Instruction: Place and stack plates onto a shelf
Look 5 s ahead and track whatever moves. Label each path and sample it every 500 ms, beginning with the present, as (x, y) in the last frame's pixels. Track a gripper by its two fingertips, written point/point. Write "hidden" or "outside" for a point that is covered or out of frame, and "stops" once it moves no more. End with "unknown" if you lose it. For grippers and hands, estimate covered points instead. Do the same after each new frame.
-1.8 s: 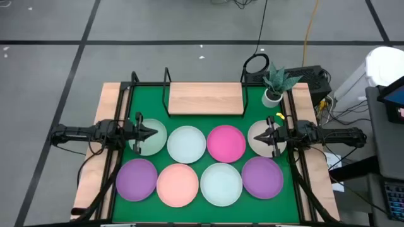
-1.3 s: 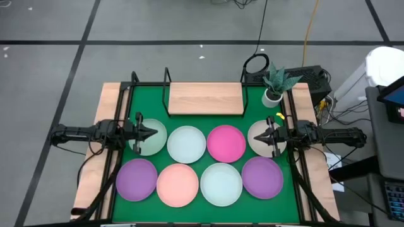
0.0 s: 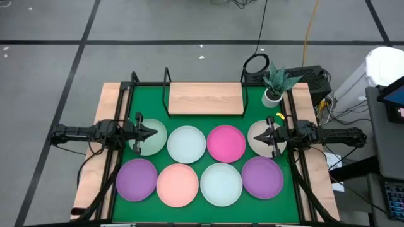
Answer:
robot's left gripper: (157, 132)/(157, 132) (157, 132)/(157, 132) (157, 132)/(157, 132) (157, 132)/(157, 132) (157, 132)/(157, 132) (157, 132)/(157, 132) (158, 132)/(158, 132) (154, 130)/(154, 130) (152, 121)/(152, 122) (165, 141)/(164, 142) (169, 142)/(169, 144)
robot's right gripper: (254, 139)/(254, 139) (254, 138)/(254, 138) (255, 136)/(255, 136) (257, 125)/(257, 125) (240, 116)/(240, 116) (230, 128)/(230, 128) (229, 151)/(229, 150) (235, 155)/(235, 153) (231, 159)/(231, 157) (235, 162)/(235, 160) (235, 164)/(235, 158)

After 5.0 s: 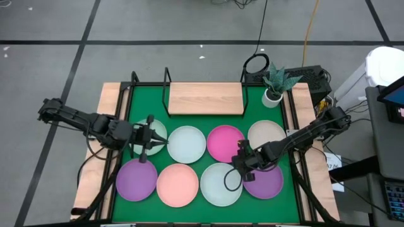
hot pink plate: (226, 144) (226, 144) (229, 142) (226, 141) (215, 130) (212, 116) (219, 101) (225, 89) (226, 92) (227, 94) (228, 95)
robot's right gripper: (235, 164)/(234, 158) (236, 160)/(235, 157) (235, 159)/(235, 159) (229, 158)/(229, 158) (219, 154)/(219, 154) (211, 122)/(211, 122) (216, 107)/(216, 107) (218, 104)/(218, 104) (220, 107)/(220, 107) (221, 109)/(221, 109) (222, 110)/(223, 110)

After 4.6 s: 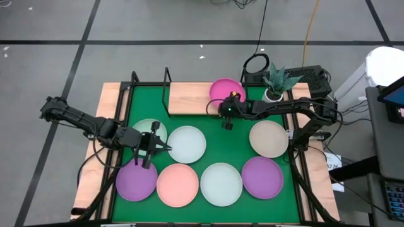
light blue plate: (186, 144) (186, 144) (186, 144) (186, 144) (186, 144) (186, 144) (186, 144) (186, 143) (188, 136) (193, 119) (193, 103)
robot's left gripper: (172, 148)/(172, 150) (172, 148)/(172, 150) (172, 148)/(172, 150) (173, 150)/(173, 151) (179, 156)/(177, 162) (172, 155)/(169, 161) (172, 150)/(169, 156) (171, 152)/(170, 153) (174, 149)/(174, 150) (184, 135)/(184, 135) (188, 115)/(188, 115)
robot's right gripper: (221, 109)/(221, 109) (222, 110)/(223, 110) (222, 112)/(223, 108) (219, 115)/(221, 110) (222, 126)/(222, 120) (221, 126)/(222, 120) (222, 126)/(222, 120) (222, 126)/(222, 121) (222, 127)/(222, 121) (221, 126)/(222, 120) (223, 120)/(224, 114)

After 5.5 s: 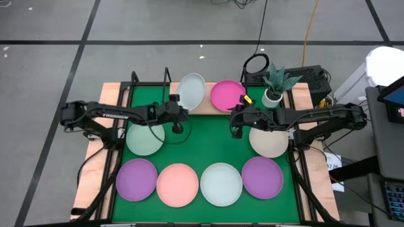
robot's left gripper: (188, 111)/(188, 111) (188, 111)/(188, 111) (186, 112)/(186, 113) (186, 111)/(186, 112) (186, 109)/(186, 112) (185, 108)/(186, 111) (186, 107)/(186, 113) (183, 105)/(185, 113) (169, 101)/(172, 111) (167, 102)/(171, 111) (167, 109)/(170, 118)
robot's right gripper: (224, 115)/(226, 109) (223, 114)/(224, 108) (223, 114)/(225, 108) (223, 114)/(225, 108) (223, 114)/(225, 108) (223, 114)/(225, 108) (223, 114)/(225, 108) (223, 115)/(225, 109) (224, 120)/(225, 114) (227, 126)/(229, 120) (242, 137)/(244, 133)

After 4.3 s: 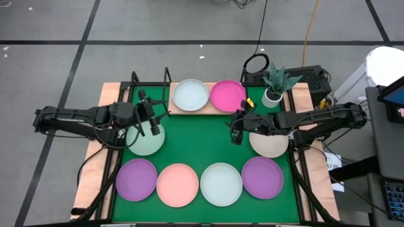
beige plate: (269, 139) (269, 139) (269, 139) (269, 139) (270, 138) (254, 139) (233, 141) (225, 114) (219, 91) (222, 89) (227, 91)
robot's left gripper: (167, 101)/(171, 111) (167, 105)/(170, 115) (168, 111)/(170, 121) (170, 108)/(172, 118) (170, 108)/(172, 118) (170, 108)/(172, 118) (170, 108)/(172, 118) (170, 109)/(172, 118) (171, 111)/(173, 120) (169, 114)/(172, 123) (170, 115)/(172, 125)
robot's right gripper: (224, 122)/(225, 116) (236, 132)/(238, 127) (243, 141)/(246, 137) (249, 146)/(253, 143) (254, 149)/(255, 147) (248, 156)/(248, 156) (233, 158)/(233, 158) (221, 137)/(221, 137) (214, 108)/(214, 108) (217, 105)/(217, 105) (222, 106)/(222, 106)

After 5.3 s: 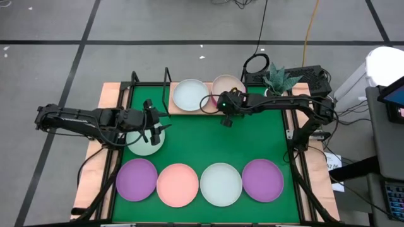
robot's left gripper: (170, 115)/(172, 124) (171, 115)/(173, 124) (171, 115)/(173, 124) (171, 115)/(173, 124) (171, 115)/(173, 124) (171, 115)/(173, 124) (171, 115)/(173, 124) (171, 117)/(172, 127) (160, 148)/(159, 157) (145, 180)/(143, 190) (141, 197)/(140, 207)
robot's right gripper: (223, 107)/(223, 107) (220, 109)/(220, 109) (219, 109)/(219, 109) (221, 109)/(221, 108) (218, 109)/(218, 109) (221, 110)/(221, 110) (219, 109)/(220, 106) (217, 115)/(218, 110) (218, 127)/(219, 122) stops

